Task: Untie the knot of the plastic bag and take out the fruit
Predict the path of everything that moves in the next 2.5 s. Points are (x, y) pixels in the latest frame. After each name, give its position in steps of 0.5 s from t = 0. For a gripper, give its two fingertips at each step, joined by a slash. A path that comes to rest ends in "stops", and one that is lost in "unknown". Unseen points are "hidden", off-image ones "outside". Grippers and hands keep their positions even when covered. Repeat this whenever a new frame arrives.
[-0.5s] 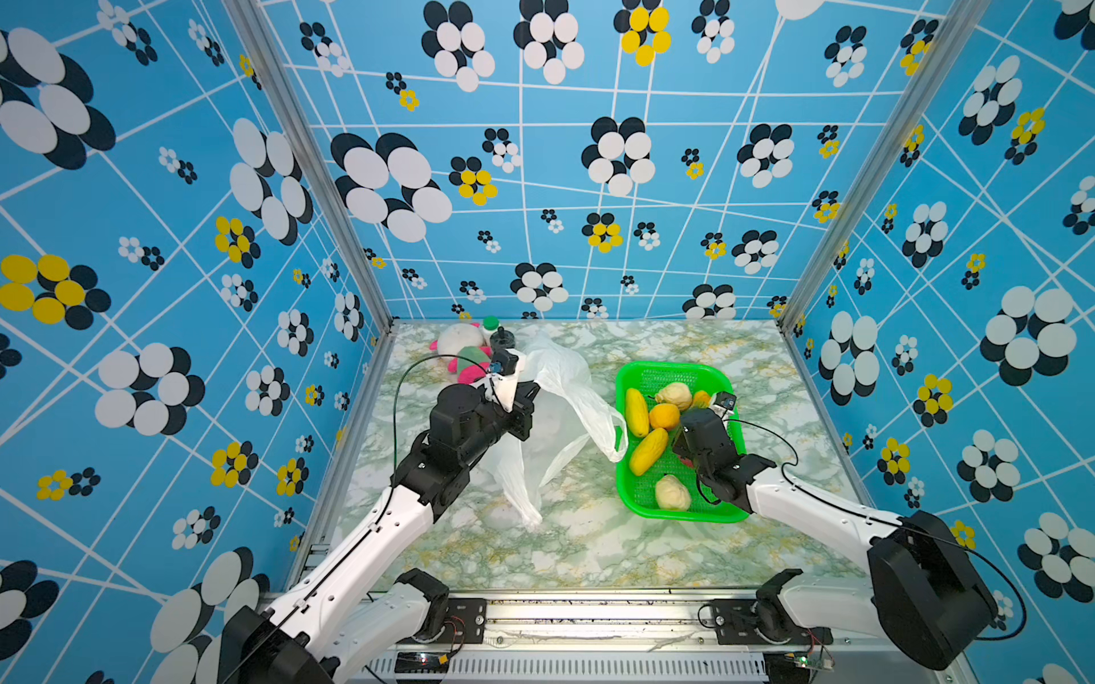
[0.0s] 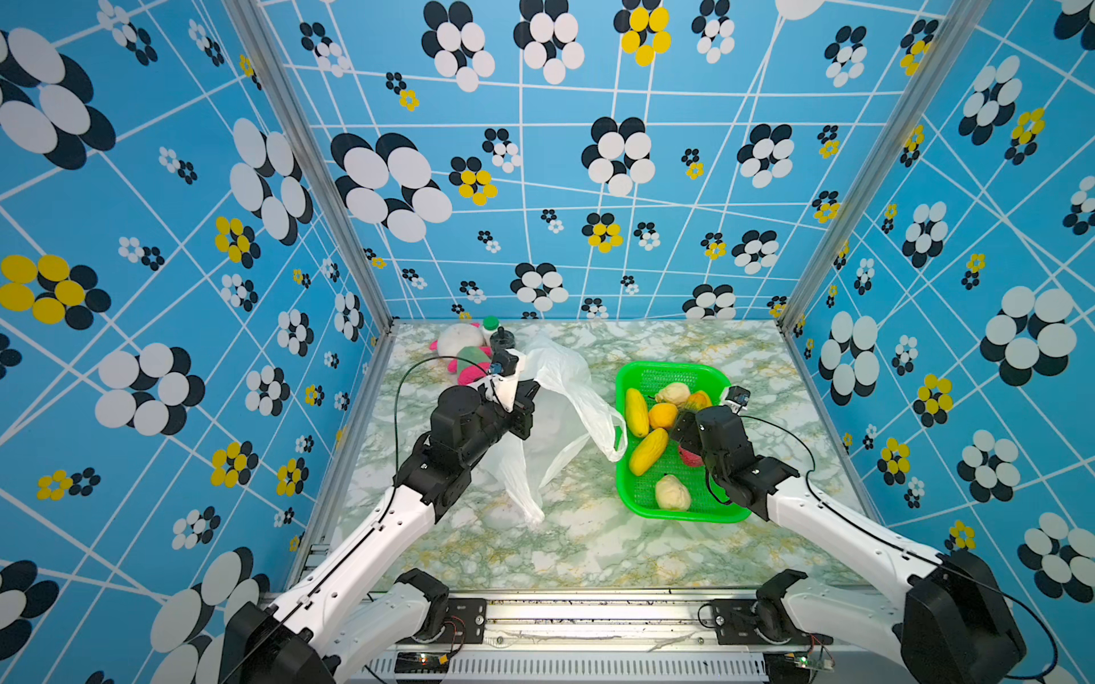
white plastic bag: (549, 421) (544, 416) (537, 416) (534, 416) (531, 412) (529, 400)
robot's left gripper: (539, 380)/(539, 380) (501, 368)/(545, 386) (405, 392)/(457, 384) (379, 443)/(426, 425) (406, 423)/(449, 414) (424, 413)/(465, 409)
robot's right gripper: (681, 414)/(718, 430) (742, 363)/(791, 383) (793, 426)/(841, 452) (779, 432)/(821, 459) (758, 414)/(800, 435) (735, 414)/(777, 427)

